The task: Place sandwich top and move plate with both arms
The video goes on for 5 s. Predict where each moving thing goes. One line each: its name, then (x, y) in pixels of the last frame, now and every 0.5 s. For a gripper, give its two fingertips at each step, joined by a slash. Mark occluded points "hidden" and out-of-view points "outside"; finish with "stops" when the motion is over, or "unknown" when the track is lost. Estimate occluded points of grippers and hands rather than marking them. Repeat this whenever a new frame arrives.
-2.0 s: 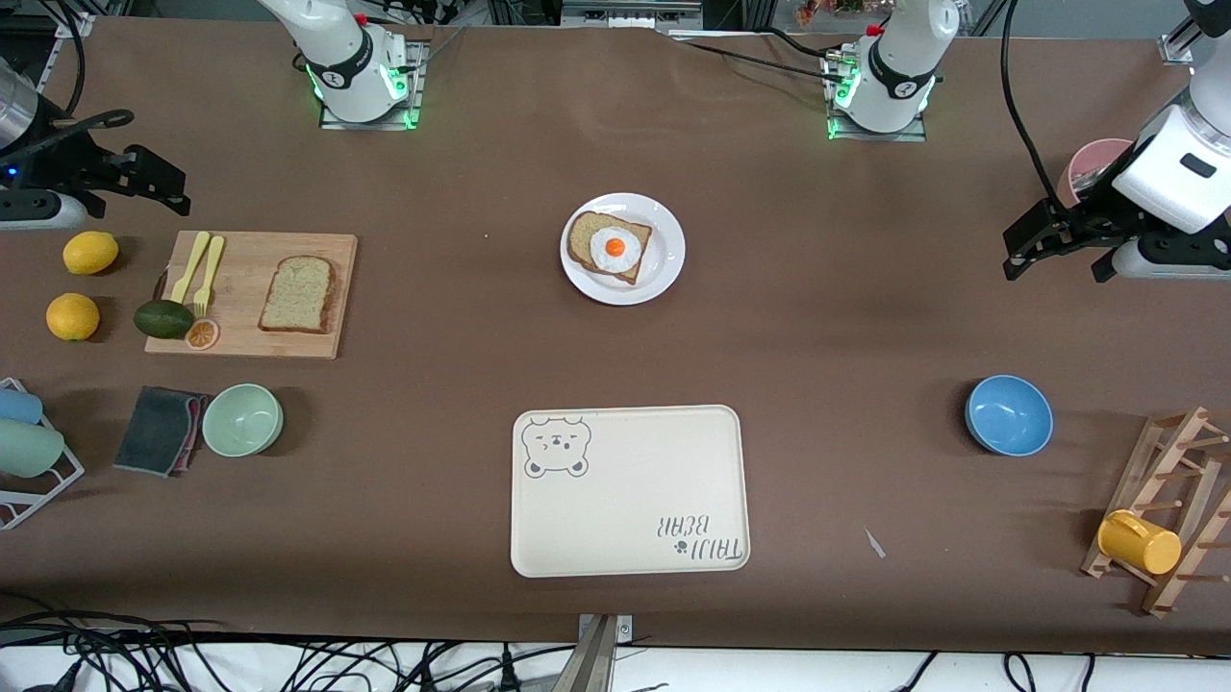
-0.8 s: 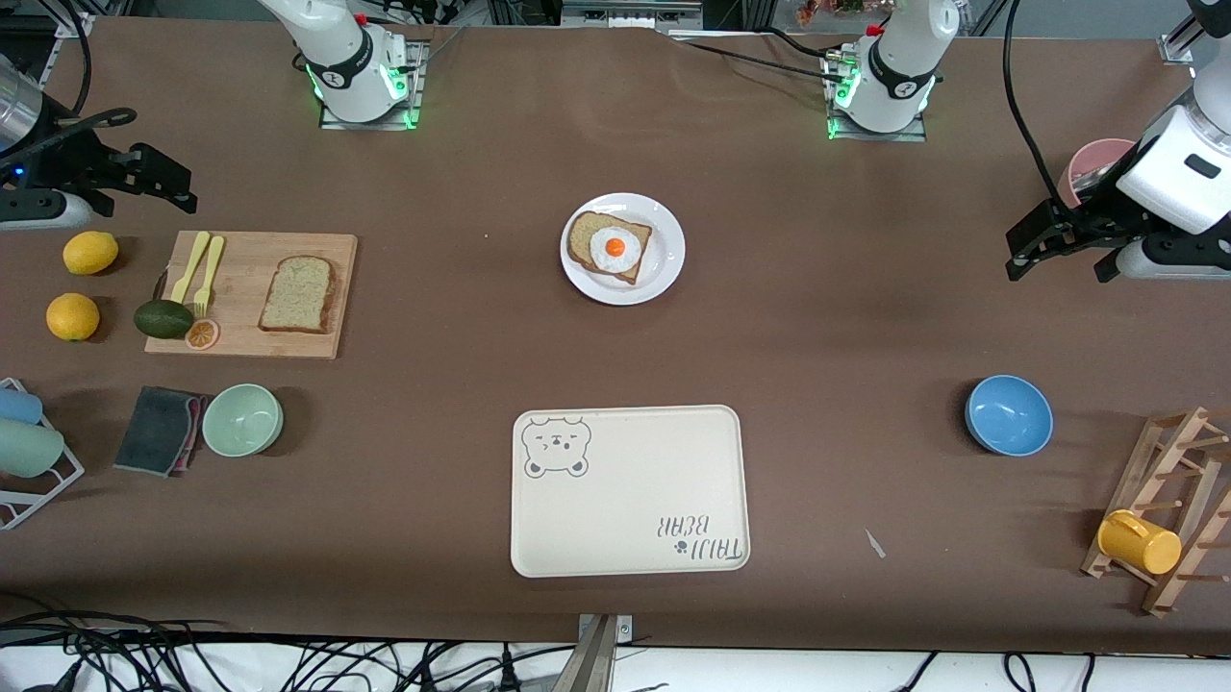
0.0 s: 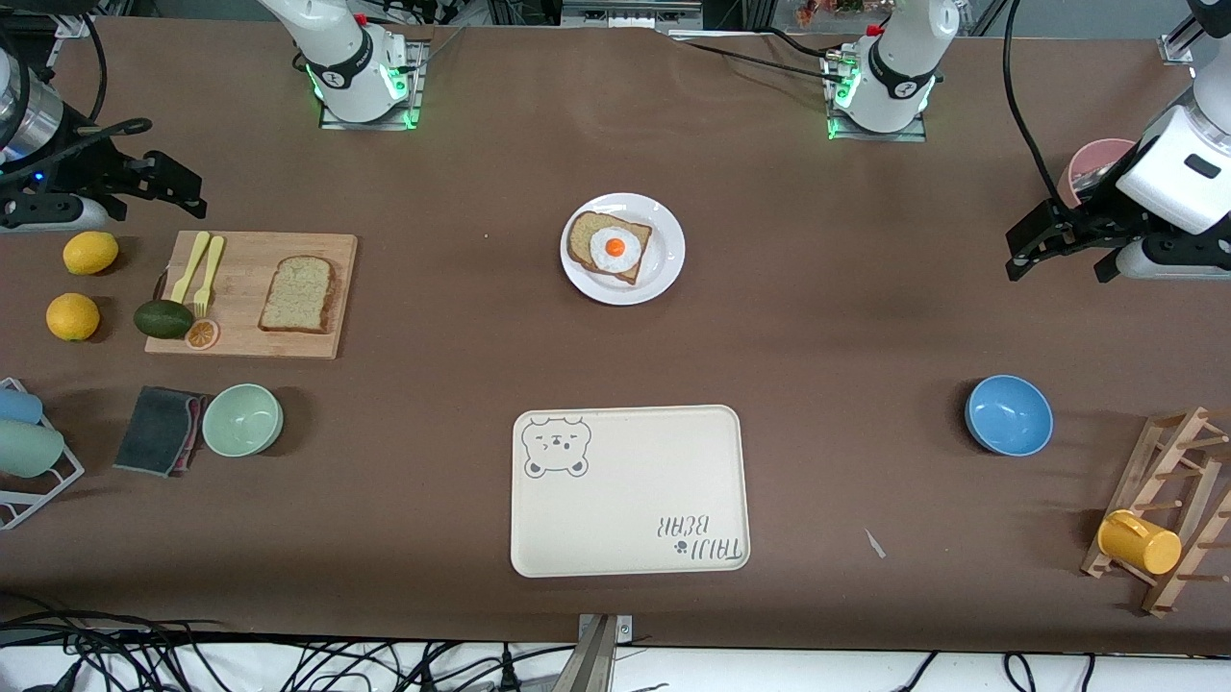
plain bread slice: (298, 294) (298, 294) (298, 294) (298, 294) (298, 294) (298, 294) (298, 294) (297, 294) (291, 293) (272, 292) (264, 295)
robot's right gripper: (127, 214)/(200, 212) (128, 212)/(201, 210) (202, 270)/(264, 268) (263, 286)/(316, 286) (294, 304)/(335, 305) (306, 306)/(337, 310) (308, 306)/(328, 309) (307, 306)/(327, 308) (319, 307)/(322, 308) (290, 296)/(294, 296) (271, 294)/(275, 294)

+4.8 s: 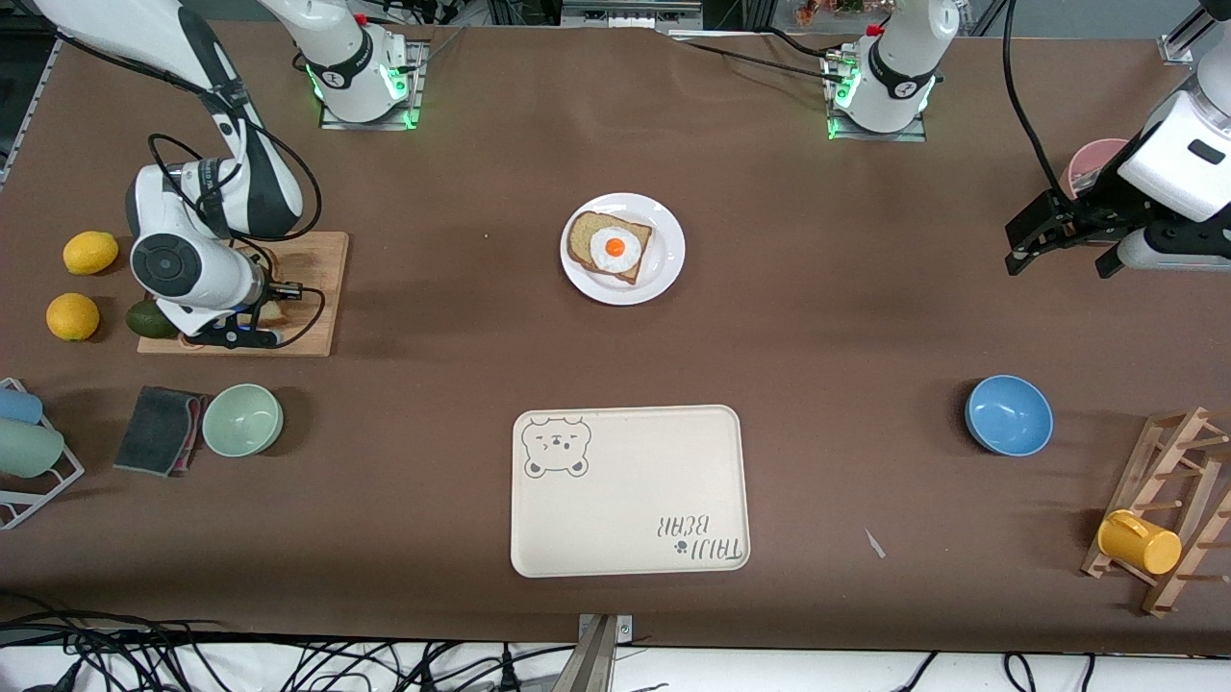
plain bread slice: (254, 294) (279, 296) (400, 279) (560, 275) (611, 263) (614, 255) stops
robot's left gripper: (1012, 267)/(1094, 270) (1012, 267)/(1094, 270) (1013, 267)/(1095, 270) (1042, 271)/(1123, 270) (1040, 263)/(1120, 261) (1033, 254)/(1113, 253) (1029, 252)/(1108, 250) (1025, 268)/(1101, 265) (999, 283)/(1065, 278) (911, 289)/(962, 284) (828, 275)/(866, 280)
robot's right gripper: (274, 294)/(278, 295) (296, 292)/(300, 292) (425, 270)/(429, 270) (571, 272)/(575, 272) (635, 261)/(638, 262) (628, 247)/(654, 254) (553, 252)/(608, 267) (358, 266)/(421, 284) (123, 215)/(188, 230) (74, 193)/(149, 211) (82, 187)/(157, 205)

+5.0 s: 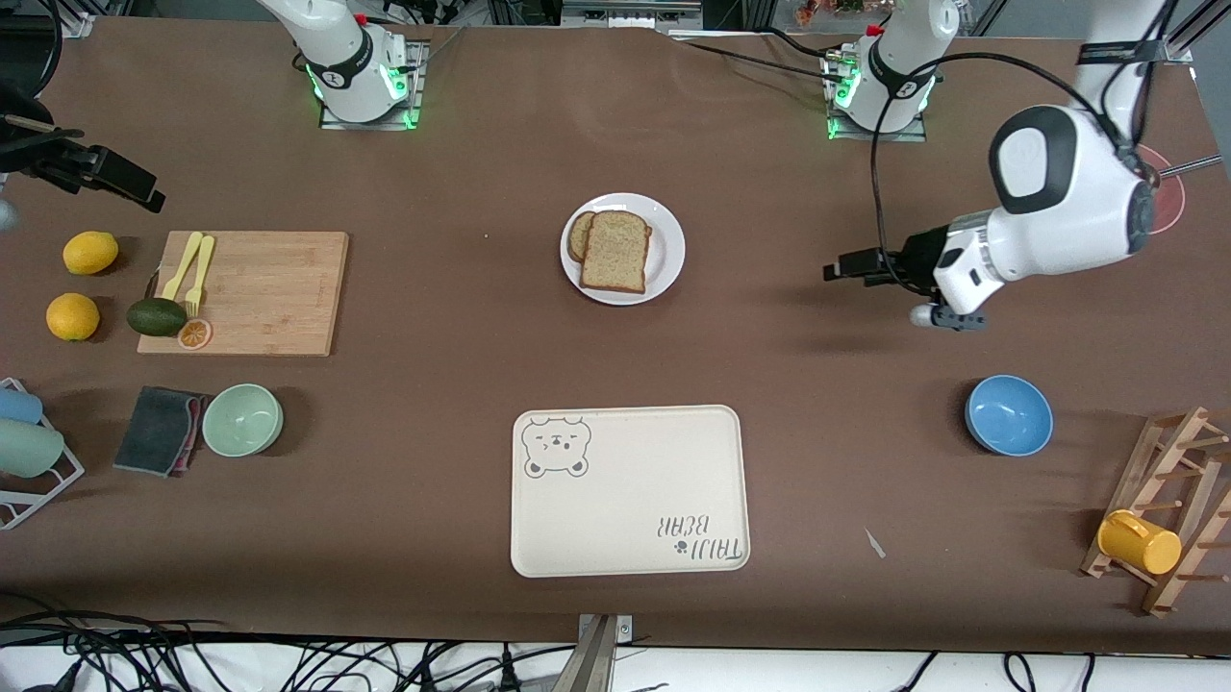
plain bread slice: (615, 252) (615, 252) (615, 252) (615, 252) (615, 252) (615, 252) (615, 252) (614, 253) (614, 263) (619, 303) (624, 354)
white plate: (623, 248) (623, 248) (623, 248) (623, 248) (623, 248) (623, 248) (623, 248) (621, 249) (620, 257) (623, 296) (625, 345)
bread slice with fried egg: (610, 246) (610, 246) (610, 246) (610, 246) (610, 246) (610, 246) (610, 246) (608, 247) (606, 255) (608, 295) (609, 345)
robot's left gripper: (823, 273)/(860, 279) (776, 244)/(802, 260) (732, 254)/(754, 264) (692, 256)/(711, 265) (672, 253)/(691, 261) (662, 250)/(680, 256) (658, 248)/(669, 253) (664, 251)/(667, 253) (662, 253)/(663, 253) (664, 271)/(665, 271) (671, 326)/(672, 326)
robot's right gripper: (83, 187)/(158, 204) (97, 187)/(172, 203) (99, 186)/(174, 201) (100, 186)/(175, 202) (97, 186)/(172, 203) (97, 187)/(172, 203) (103, 192)/(177, 208) (106, 192)/(180, 207) (106, 192)/(180, 207) (115, 208)/(190, 220) (115, 211)/(190, 223)

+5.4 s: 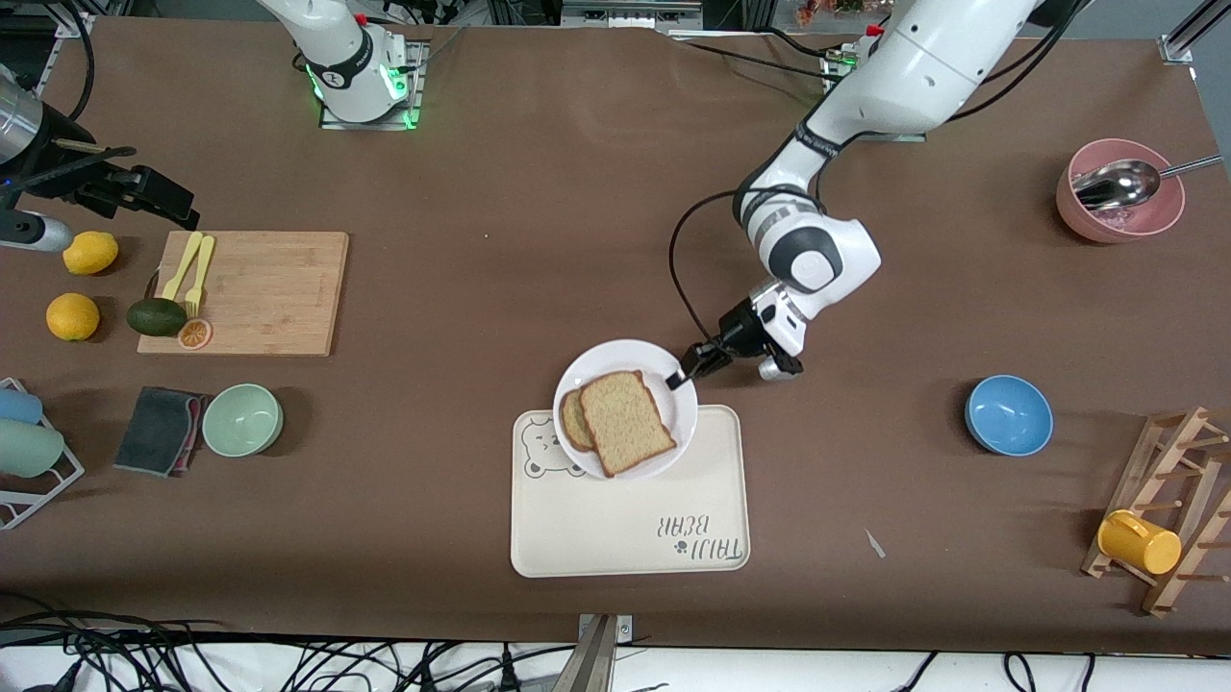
plain bread slice: (627, 423) (634, 482) (638, 515) stops
white plate: (625, 409) (632, 469) (638, 502) stops
bread slice with fried egg: (608, 413) (613, 475) (622, 504) stops
robot's left gripper: (668, 383)/(670, 383) (676, 440)/(677, 440) (678, 472)/(679, 472) (675, 477)/(678, 476) (664, 477)/(684, 470) (676, 458)/(703, 449) (718, 432)/(744, 422) (740, 404)/(768, 397) (756, 346)/(794, 350) (824, 317)/(865, 331) (892, 317)/(942, 326)

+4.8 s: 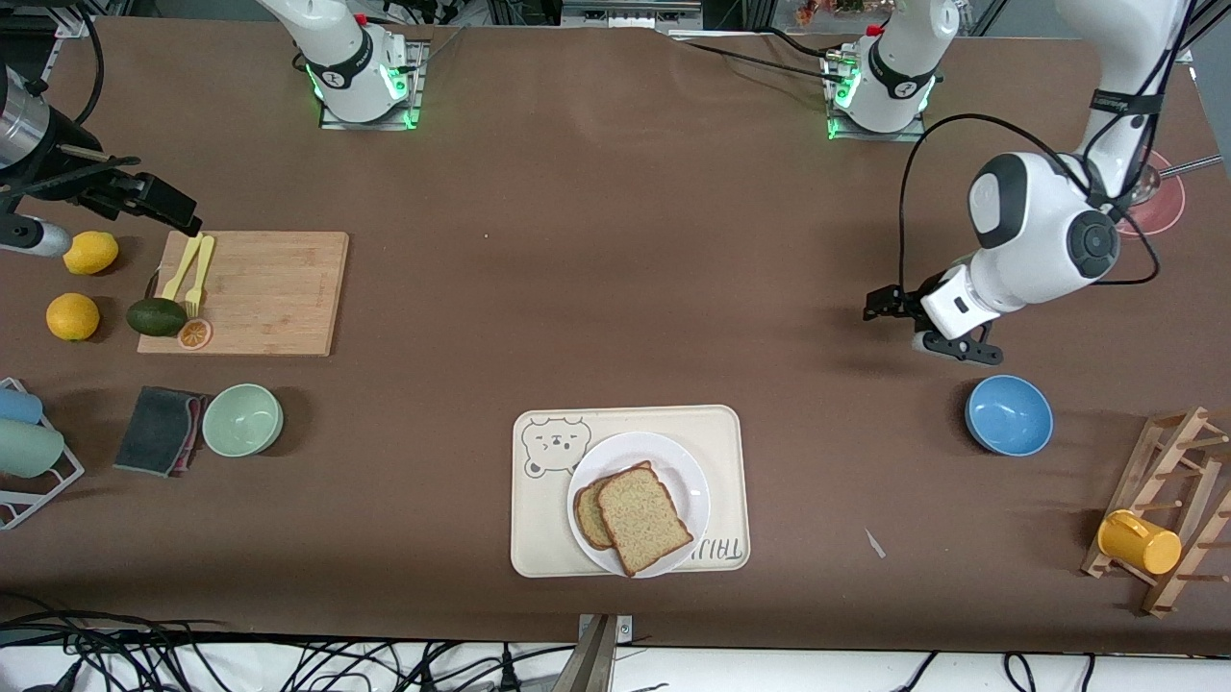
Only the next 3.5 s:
robot's left gripper: (867, 315)/(914, 326) (956, 315)/(1016, 319) (1045, 282)/(1118, 277) (1084, 279)/(1160, 269) (1077, 272)/(1154, 262) (1081, 270)/(1159, 261) (1070, 264)/(1148, 256) (1070, 264)/(1148, 256)
robot's right gripper: (120, 214)/(194, 229) (107, 233)/(182, 245) (82, 234)/(158, 246) stops

